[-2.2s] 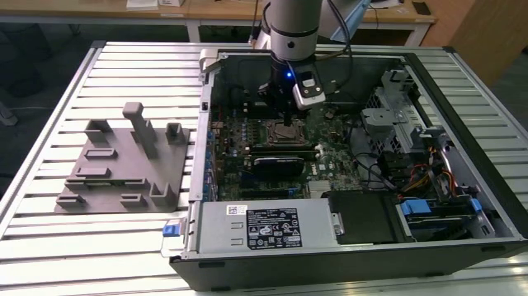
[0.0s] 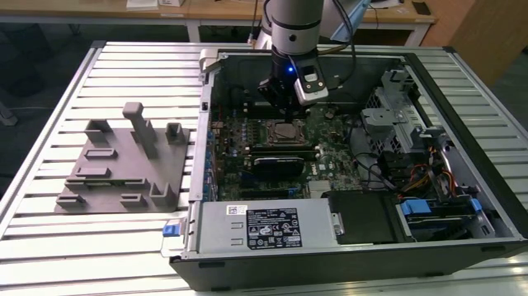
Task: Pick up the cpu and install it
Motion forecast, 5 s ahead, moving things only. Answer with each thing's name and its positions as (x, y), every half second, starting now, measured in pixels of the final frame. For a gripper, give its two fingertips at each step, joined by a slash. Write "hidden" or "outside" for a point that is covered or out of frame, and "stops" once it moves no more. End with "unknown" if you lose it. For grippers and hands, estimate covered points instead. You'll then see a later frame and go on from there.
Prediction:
gripper: (288, 125)/(287, 125) (288, 125)/(287, 125) (288, 126)/(288, 126) (289, 130)/(288, 130) (289, 134)/(289, 134) (290, 137)/(290, 137) (290, 141)/(290, 140) (290, 141)/(290, 141) (290, 141)/(289, 141) (287, 142)/(287, 142) (283, 143)/(282, 143)

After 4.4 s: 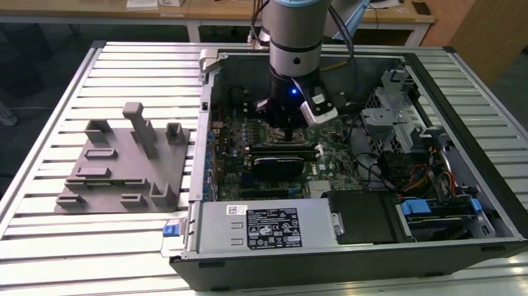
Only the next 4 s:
gripper: (288, 142)/(287, 142) (283, 143)/(283, 143) (280, 144)/(280, 144) (280, 144)/(280, 144) (280, 144)/(280, 144) (280, 145)/(279, 145) stops

